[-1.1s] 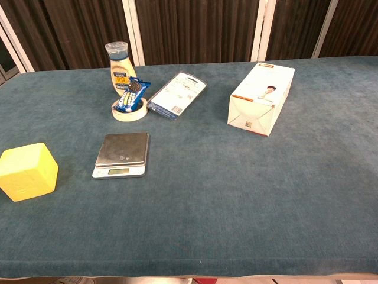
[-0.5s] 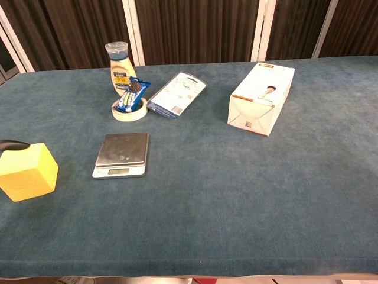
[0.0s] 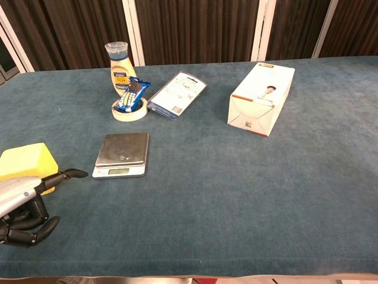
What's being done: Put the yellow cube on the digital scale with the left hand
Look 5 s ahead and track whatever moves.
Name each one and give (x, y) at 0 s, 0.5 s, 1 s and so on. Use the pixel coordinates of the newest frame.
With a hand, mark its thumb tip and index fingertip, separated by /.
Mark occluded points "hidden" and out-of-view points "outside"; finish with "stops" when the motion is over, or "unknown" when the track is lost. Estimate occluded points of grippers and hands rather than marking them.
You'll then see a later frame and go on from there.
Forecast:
yellow cube: (28, 172) (28, 172) (28, 172) (28, 172) (28, 172) (28, 172) (28, 172) (30, 166) (51, 139) (110, 131) (120, 134)
left robot hand: (58, 218)/(87, 175) (79, 206)/(101, 172) (77, 205)/(100, 171) (76, 207)/(99, 174) (76, 206)/(100, 173) (67, 189)/(89, 147) (47, 164)/(65, 107) (41, 179)/(58, 135) (65, 147)/(73, 123) (122, 141)/(129, 117) (129, 142)/(139, 112)

